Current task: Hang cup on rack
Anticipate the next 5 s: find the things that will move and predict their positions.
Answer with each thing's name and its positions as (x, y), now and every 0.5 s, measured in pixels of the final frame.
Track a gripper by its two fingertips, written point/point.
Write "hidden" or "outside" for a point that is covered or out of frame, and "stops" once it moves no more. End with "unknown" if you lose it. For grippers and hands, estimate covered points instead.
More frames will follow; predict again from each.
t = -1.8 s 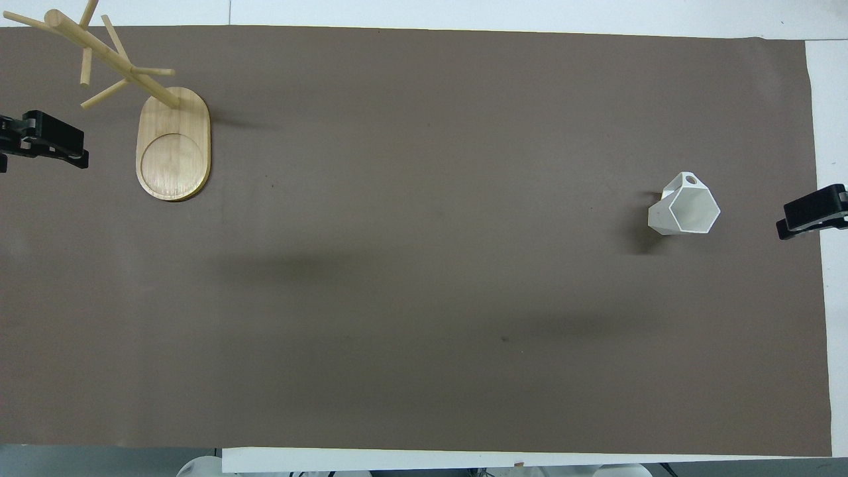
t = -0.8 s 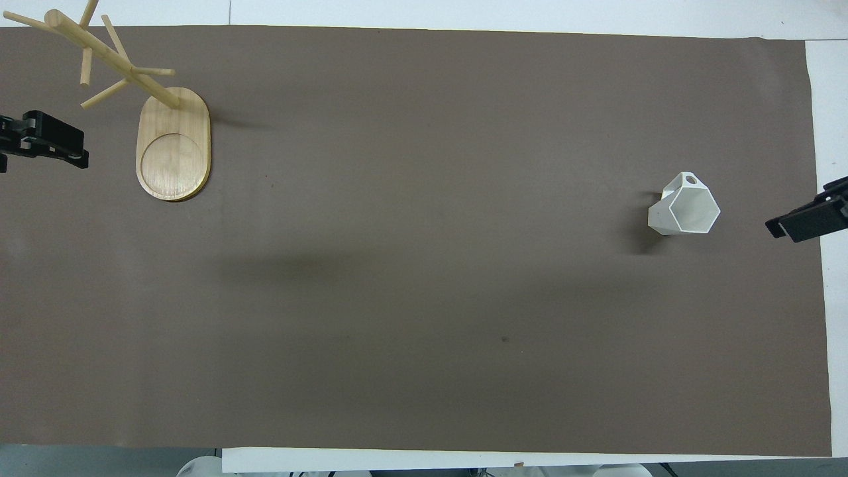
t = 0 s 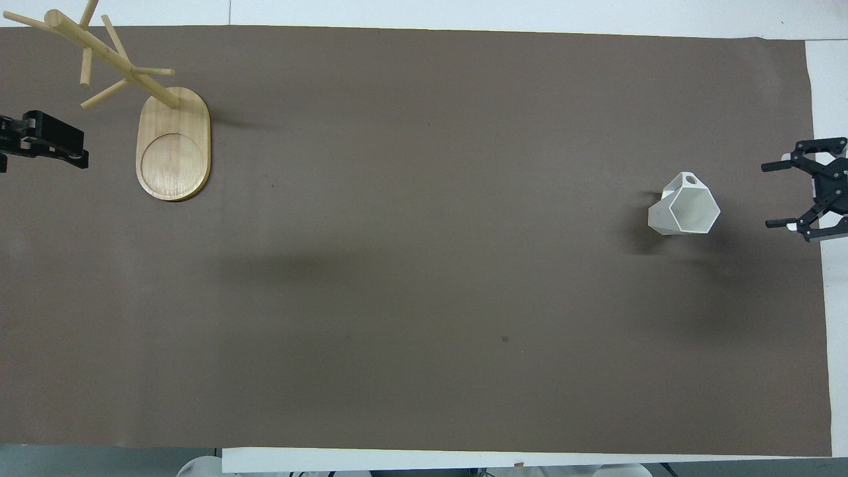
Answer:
white hexagonal cup: (684, 207) (684, 207) (684, 207) (684, 207) (683, 207) (681, 210) (678, 214) (595, 185) (490, 159) (407, 162) (338, 184)
robot's left gripper: (76, 159)/outside (76, 159)/outside (76, 159)/outside (76, 159)/outside (76, 159)/outside (76, 159)/outside (76, 159)/outside (73, 159)/outside (93, 159)/(16, 163) (223, 160)/(150, 161) (302, 168)/(235, 173)
robot's right gripper: (764, 167)/(767, 220) (731, 183)/(736, 233) (710, 183)/(713, 231) (686, 187)/(689, 234) (673, 193)/(676, 239) (665, 198)/(668, 245) (656, 204)/(658, 241) (581, 168)/(584, 206) (467, 156)/(471, 197) (400, 150)/(396, 192) (329, 176)/(317, 217)

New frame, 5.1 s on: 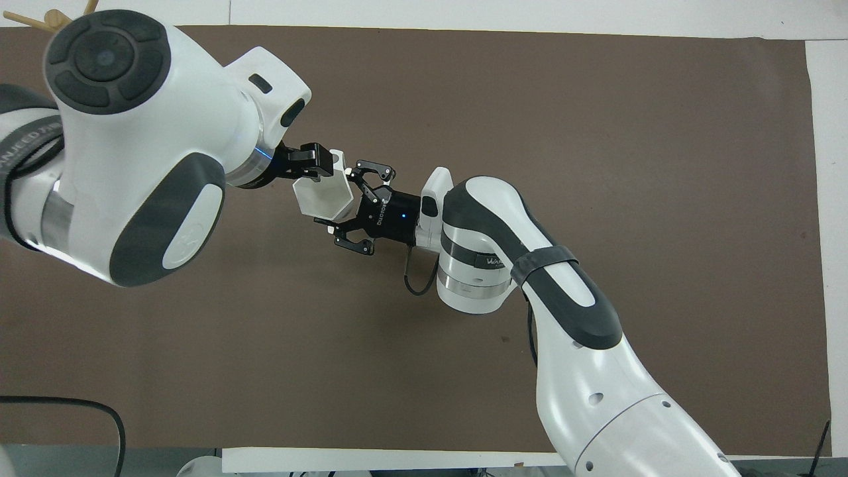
white hexagonal cup: (325, 189) (334, 182) (334, 179) (331, 170) (322, 156) (288, 149) (248, 138) (234, 127) (216, 109) (209, 91) (202, 84)
robot's left gripper: (311, 172)/(247, 176) (317, 185)/(271, 188) (310, 178)/(303, 179) (307, 174)/(302, 175) (314, 157)/(310, 159) (262, 157)/(259, 159) (223, 156)/(220, 158) (213, 141)/(210, 143) (193, 124)/(190, 126) (188, 107)/(186, 110) (182, 100)/(180, 103)
robot's right gripper: (328, 176)/(316, 217) (334, 170)/(322, 210) (336, 167)/(323, 208) (342, 162)/(326, 212) (394, 127)/(377, 177) (479, 105)/(470, 157) (583, 110)/(581, 163) (689, 134)/(680, 190) (806, 161)/(761, 205) outside/(792, 224) outside/(799, 230)

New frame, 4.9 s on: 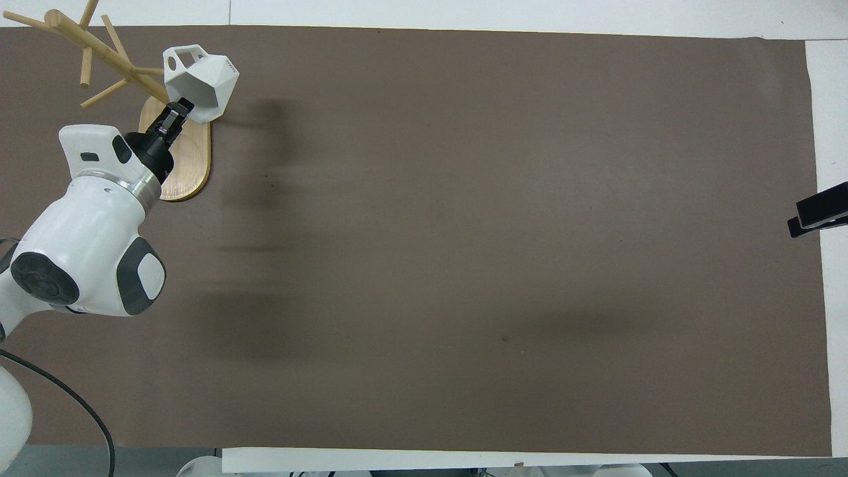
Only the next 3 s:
white hexagonal cup: (203, 83) (199, 87) (188, 93) (176, 95) (173, 92) stops
robot's left gripper: (183, 101)/(181, 104) (181, 104)/(180, 107) (167, 108)/(165, 111) (156, 110)/(154, 113) (159, 108)/(150, 120) (150, 114)/(131, 137) (146, 142)/(99, 178)
robot's right gripper: outside/(794, 228) outside/(816, 231) outside/(831, 231) outside/(812, 229) outside/(804, 230) stops

